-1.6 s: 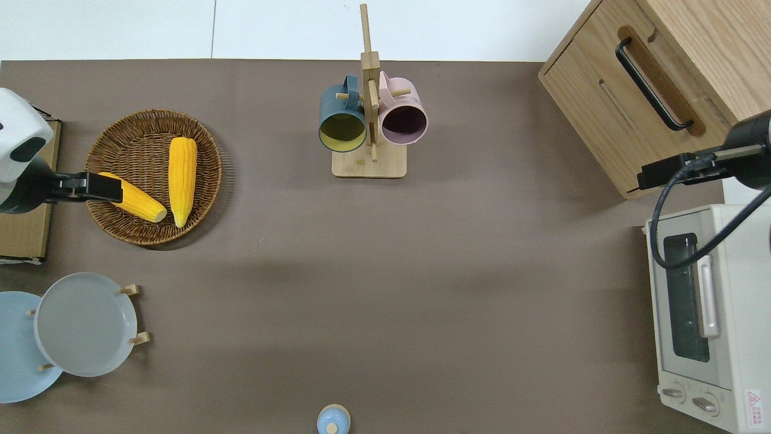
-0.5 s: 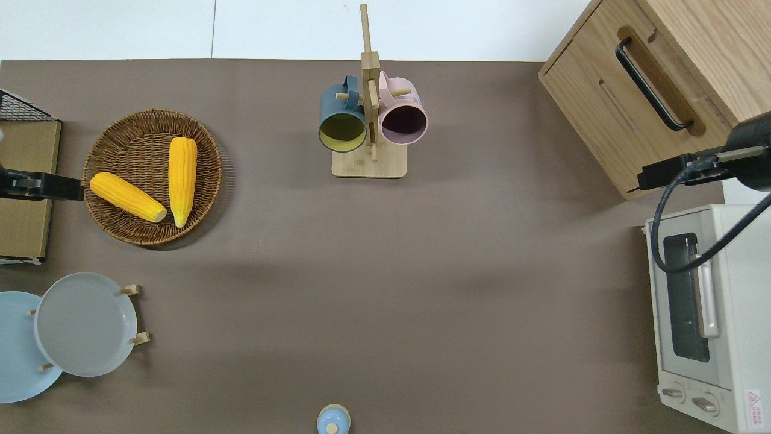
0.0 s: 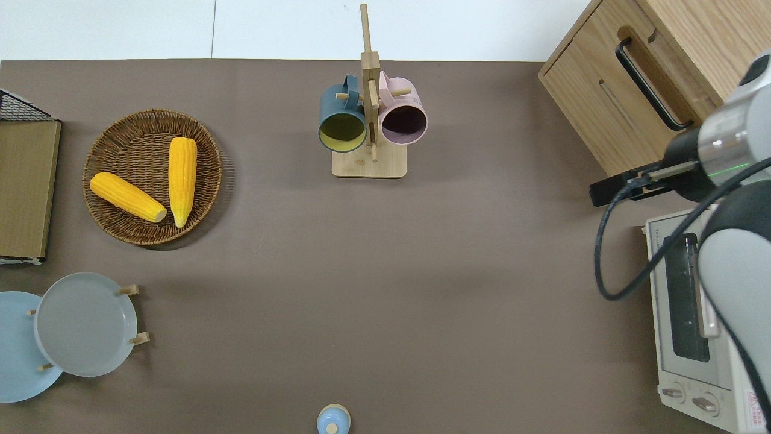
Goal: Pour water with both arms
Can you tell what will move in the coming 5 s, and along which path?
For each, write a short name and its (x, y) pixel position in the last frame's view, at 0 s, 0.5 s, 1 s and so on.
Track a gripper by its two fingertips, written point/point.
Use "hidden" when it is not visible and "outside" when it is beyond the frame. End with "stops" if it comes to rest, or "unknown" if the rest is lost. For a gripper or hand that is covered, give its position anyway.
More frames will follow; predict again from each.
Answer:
pink mug: (402, 111) (402, 111) (402, 111) (402, 111) (402, 111) (403, 110) (406, 107) (426, 101) (456, 99) (500, 117) (480, 181)
right gripper: (592, 188)/(594, 201) (508, 169)/(513, 183) (424, 149)/(431, 164) (409, 132)/(422, 126) (406, 124)/(421, 112) (407, 123)/(420, 112) (413, 117)/(421, 110) (435, 112)/(443, 104) (467, 108)/(474, 100) (513, 124)/(520, 116) (492, 183)/(499, 176)

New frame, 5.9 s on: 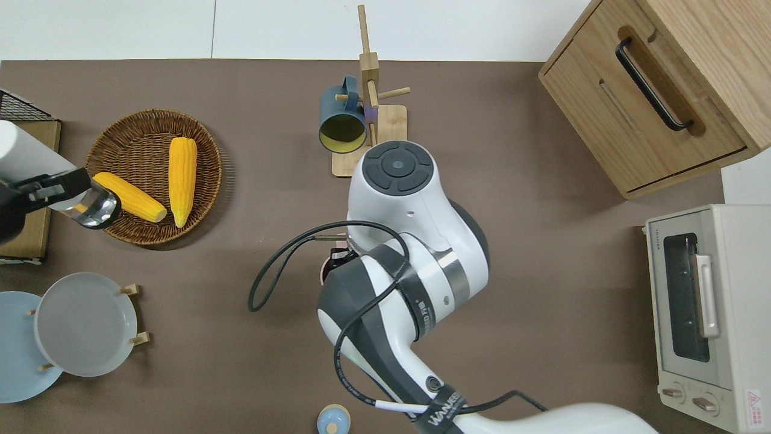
pink mug: (345, 269) (305, 278) (298, 275) stops
shiny silver water bottle: (93, 205) (132, 255) (160, 276) (166, 282) (208, 303) (250, 331) (271, 350) (280, 359) (286, 359) (287, 354) (286, 349)
left gripper: (99, 187)/(82, 219) (138, 237)/(120, 268) (168, 259)/(149, 290) (176, 265)/(156, 297) (223, 289)/(195, 315) (268, 322)/(233, 336) (292, 343)/(253, 351) (303, 353)/(262, 359) (311, 350)/(267, 354) (311, 346)/(266, 348) (310, 340)/(265, 343)
right gripper: (346, 254)/(348, 247) (304, 267)/(307, 260) (297, 263)/(300, 255) (294, 263)/(299, 247) (330, 247)/(336, 231) (413, 220)/(419, 203) (482, 209)/(484, 192) (539, 200)/(539, 185) (578, 195)/(576, 181) (592, 190)/(589, 177) (598, 184)/(596, 170)

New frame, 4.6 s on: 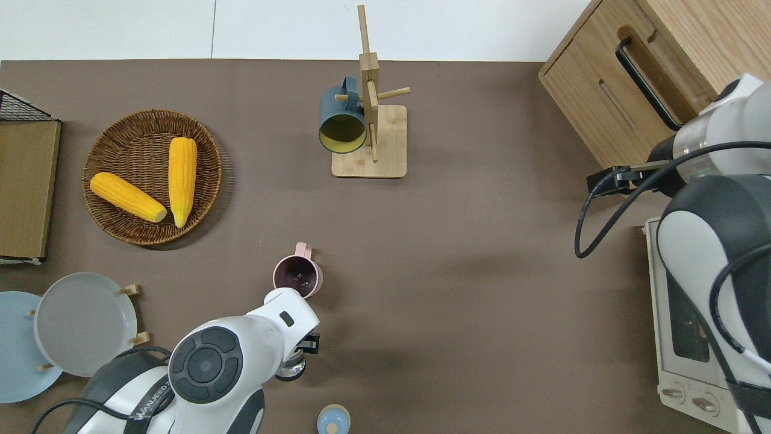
shiny silver water bottle: (287, 353) (286, 347) (286, 342) (286, 340) (286, 339) (286, 338) (290, 344) (287, 349) (253, 322) (200, 275) (107, 212)
left gripper: (311, 345)/(266, 347) (310, 339)/(265, 341) (309, 334)/(264, 336) (310, 331)/(264, 334) (310, 330)/(264, 333) (310, 329)/(264, 332) (314, 338)/(269, 340) (311, 344)/(268, 347) (274, 314)/(236, 324) (215, 262)/(187, 286) (113, 195)/(96, 225)
right gripper: (594, 189)/(592, 176) (599, 182)/(597, 169) (604, 175)/(601, 162) (606, 171)/(604, 158) stops

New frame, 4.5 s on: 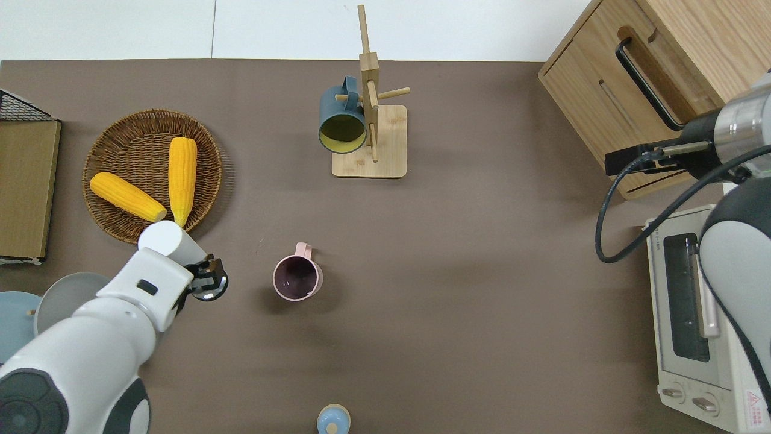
shiny silver water bottle: (206, 280) (113, 216) (20, 152) hidden hidden hidden hidden hidden hidden hidden hidden
left gripper: (222, 266)/(193, 291) (120, 200)/(102, 230) (18, 133)/(12, 168) outside outside outside outside outside outside outside outside

